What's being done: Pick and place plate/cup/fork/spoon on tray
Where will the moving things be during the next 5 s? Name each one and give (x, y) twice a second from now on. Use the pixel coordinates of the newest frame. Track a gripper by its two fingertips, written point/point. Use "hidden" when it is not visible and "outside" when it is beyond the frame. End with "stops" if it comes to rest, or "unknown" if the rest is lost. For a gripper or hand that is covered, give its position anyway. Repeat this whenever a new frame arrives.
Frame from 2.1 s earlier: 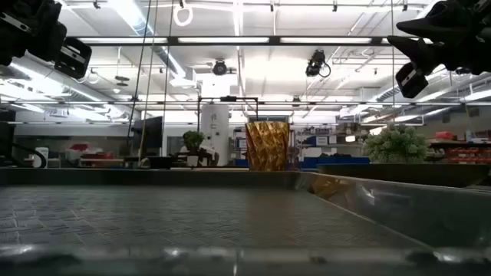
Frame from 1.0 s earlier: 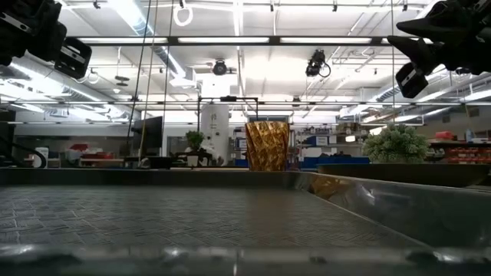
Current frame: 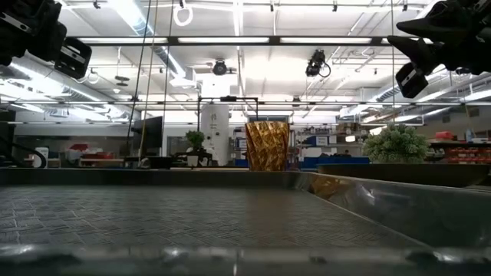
amber faceted cup: (267, 148) (267, 148) (267, 148) (267, 148) (267, 148) (267, 148) (267, 148) (267, 148) (274, 148) (269, 137) (261, 119)
robot's right gripper: (396, 21)/(388, 32) (377, 21)/(373, 30) (352, 38)/(353, 43) (311, 72)/(313, 75) (287, 96)/(288, 98) (279, 99)/(276, 99) (277, 118)/(272, 116) (279, 126)/(275, 124) (279, 126)/(278, 125) (278, 120)/(278, 120) (270, 85)/(270, 85)

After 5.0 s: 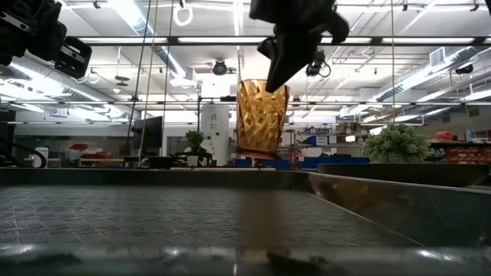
amber faceted cup: (261, 119) (271, 107) (278, 100) (274, 114) (269, 128) (265, 140) stops
dark round plate: (404, 175) (404, 175) (404, 175) (404, 175) (404, 175) (404, 175) (404, 175) (404, 175) (401, 172) (396, 171) (394, 174)
robot's right gripper: (270, 85)/(270, 85) (285, 63)/(285, 63) (295, 54)/(294, 54) (289, 91)/(288, 91) (282, 93)/(275, 94) (300, 66)/(291, 70) (337, 100)/(331, 101) (379, 145)/(371, 144) (401, 166)/(390, 163) (403, 160)/(393, 157) (393, 151)/(384, 149)

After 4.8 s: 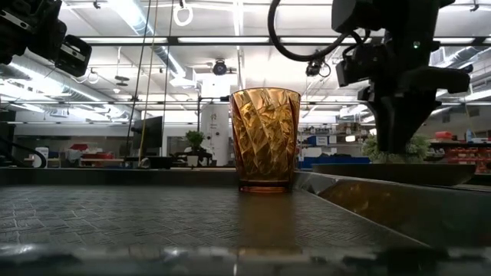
dark round plate: (394, 174) (394, 174) (389, 171) (365, 147) (308, 81) (242, 41) (200, 37) (159, 33) (134, 48) (132, 92) (132, 138)
robot's right gripper: (395, 148)/(386, 146) (400, 170)/(390, 166) (406, 174)/(402, 173) (384, 128)/(384, 128) (329, 60)/(329, 60) (277, 34)/(277, 34) (265, 24)/(265, 24) outside outside (258, 92)/(258, 92) (310, 164)/(299, 161)

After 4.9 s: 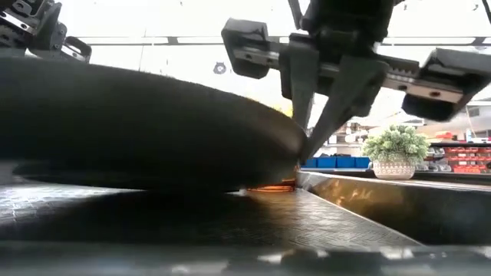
dark round plate: (130, 126) (138, 186) stops
robot's left gripper: (56, 8)/outside (56, 8)/outside (56, 8)/outside outside outside (128, 49)/(123, 38) (143, 101)/(145, 95) (174, 120)/(179, 115) (207, 154)/(214, 151) (210, 167)/(219, 167) (204, 177)/(214, 177)
robot's right gripper: (295, 154)/(292, 153) (313, 129)/(282, 123) outside outside outside outside outside outside outside outside outside

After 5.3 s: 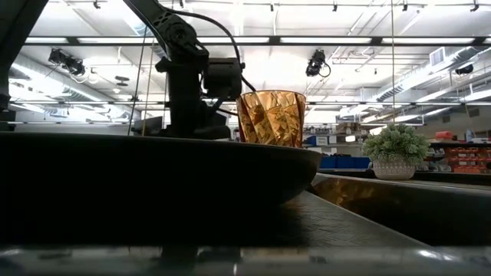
robot's left gripper: (187, 178)/(195, 179) (188, 167)/(198, 168) (188, 167)/(198, 168) (186, 179)/(196, 180) (192, 180)/(195, 180) (203, 165)/(203, 165) (156, 106)/(156, 106) (44, 119)/(45, 119) outside outside (15, 123)/(31, 126)

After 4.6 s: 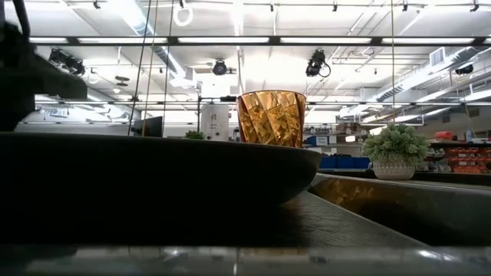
robot's left gripper: outside (39, 127)/(51, 130) (138, 139)/(139, 139) (170, 152)/(173, 153) (161, 164)/(164, 163) (158, 177)/(161, 176) (157, 179)/(158, 179) (156, 163)/(157, 163) (132, 126)/(135, 126) (47, 113)/(51, 113) outside

